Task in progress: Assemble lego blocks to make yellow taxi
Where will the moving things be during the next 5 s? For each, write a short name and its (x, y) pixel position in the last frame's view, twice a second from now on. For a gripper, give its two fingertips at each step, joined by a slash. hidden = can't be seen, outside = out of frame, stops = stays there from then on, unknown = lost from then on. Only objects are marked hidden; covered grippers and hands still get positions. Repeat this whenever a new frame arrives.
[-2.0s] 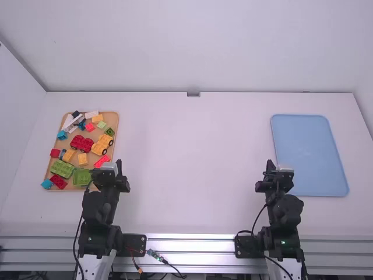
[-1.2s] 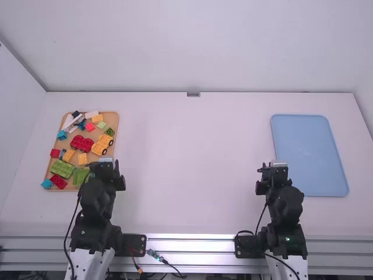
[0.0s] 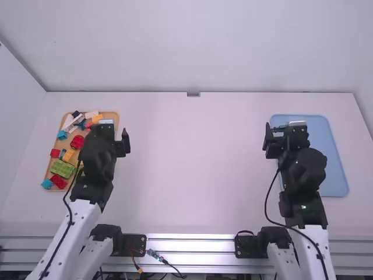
robot's left gripper: (99, 130)/(124, 130) (101, 129)/(128, 129) (101, 127)/(128, 126) (100, 130)/(128, 131) (80, 123)/(107, 125) (92, 126)/(110, 137) (88, 133)/(104, 142) (95, 139)/(107, 146) (95, 143)/(107, 149) stops
robot's right gripper: (268, 122)/(291, 120) (261, 109)/(291, 107) (253, 112)/(281, 110) (248, 117)/(274, 114) stops

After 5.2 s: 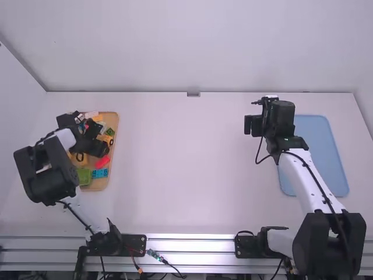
yellow wheeled lego car base: (102, 145) (103, 144) (100, 137) (153, 134) (193, 171) (192, 178) stops
robot's left gripper: (95, 146)/(109, 150) (98, 148)/(109, 152) (96, 142)/(107, 144) (147, 134)/(156, 143) (186, 165)/(187, 178) (186, 174)/(187, 187) (179, 168)/(181, 190) (147, 135)/(157, 156) (73, 145)/(99, 143) (65, 163)/(86, 154) (74, 162)/(89, 155)
robot's right gripper: (246, 118)/(272, 115) (247, 118)/(272, 115) (246, 116)/(271, 114) (246, 114)/(271, 112) (248, 114)/(274, 112) (248, 114)/(274, 112) (243, 115)/(269, 112) (241, 115)/(267, 112) (241, 113)/(267, 109) stops

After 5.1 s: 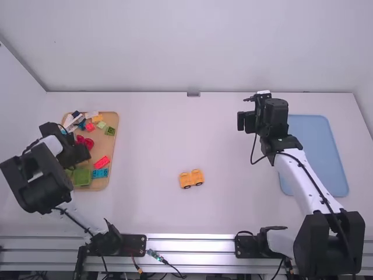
small yellow lego brick: hidden hidden hidden hidden hidden (167, 125) (176, 127) (189, 131) stops
robot's left gripper: (75, 163)/(90, 157) (79, 162)/(88, 159) (81, 161)/(87, 159) (83, 162)/(89, 159) (89, 140)/(95, 139) (149, 124)/(153, 127) (180, 123)/(182, 128) (190, 130)/(191, 135) stops
robot's right gripper: (239, 112)/(265, 108) (239, 112)/(265, 109) (239, 112)/(265, 108) (239, 112)/(265, 109) (230, 109)/(255, 104) (210, 114)/(224, 103) (201, 129)/(202, 111) (193, 136)/(191, 121) (191, 133)/(189, 124) stops

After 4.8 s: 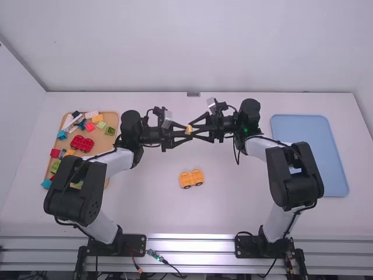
small yellow lego brick: (189, 131) (188, 132) (190, 130) (197, 127) (204, 136) (212, 150) (217, 164) (222, 170) (224, 174) (225, 177) (219, 175)
robot's left gripper: (191, 129)/(192, 135) (191, 130)/(191, 135) (190, 125)/(191, 145) (175, 136)/(183, 149) (162, 138)/(170, 155) (146, 128)/(152, 149) (137, 132)/(137, 156) (144, 128)/(142, 153) stops
robot's right gripper: (191, 134)/(189, 125) (189, 133)/(188, 127) (191, 132)/(190, 127) (197, 121)/(197, 117) (200, 131)/(204, 129) (210, 151)/(213, 146) (212, 163)/(214, 157) (216, 166)/(221, 163) (222, 170)/(228, 172) (226, 168)/(228, 174) (221, 166)/(224, 179)

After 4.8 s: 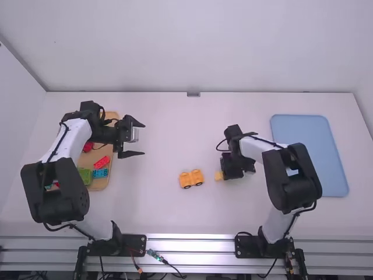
robot's left gripper: (145, 127)/(144, 152) (145, 127)/(144, 153) (148, 127)/(148, 152) (156, 132)/(155, 158) (168, 140)/(165, 166) (175, 151)/(171, 176) (183, 155)/(184, 179) (183, 165)/(187, 187) stops
robot's right gripper: (223, 171)/(225, 178) (218, 162)/(225, 182) (215, 151)/(232, 163) (227, 141)/(244, 130) (230, 166)/(227, 144) (229, 170)/(224, 146) (220, 177)/(216, 154) (219, 181)/(218, 160) (219, 180)/(218, 166) (218, 176)/(218, 171) (218, 180)/(218, 168)

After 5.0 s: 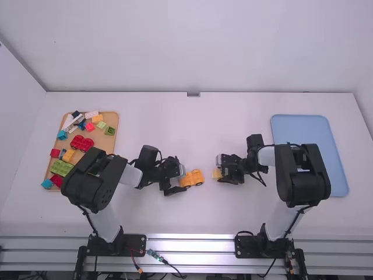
small yellow lego brick: (217, 174) (217, 174) (217, 174) (216, 173) (216, 173) (216, 173) (213, 173) (210, 172) (207, 169) (201, 170) (198, 173)
robot's left gripper: (183, 167)/(186, 189) (188, 167)/(191, 189) (189, 171)/(191, 184) (191, 173)/(191, 184) (192, 168)/(191, 180) stops
robot's right gripper: (218, 180)/(218, 168) (215, 182)/(214, 170) (215, 182)/(214, 170) (214, 179)/(214, 168) (214, 178)/(214, 170) (215, 179)/(216, 169) (215, 177)/(215, 171) (210, 177)/(210, 171) (207, 175)/(207, 169) (201, 174)/(201, 168) (198, 176)/(198, 169)

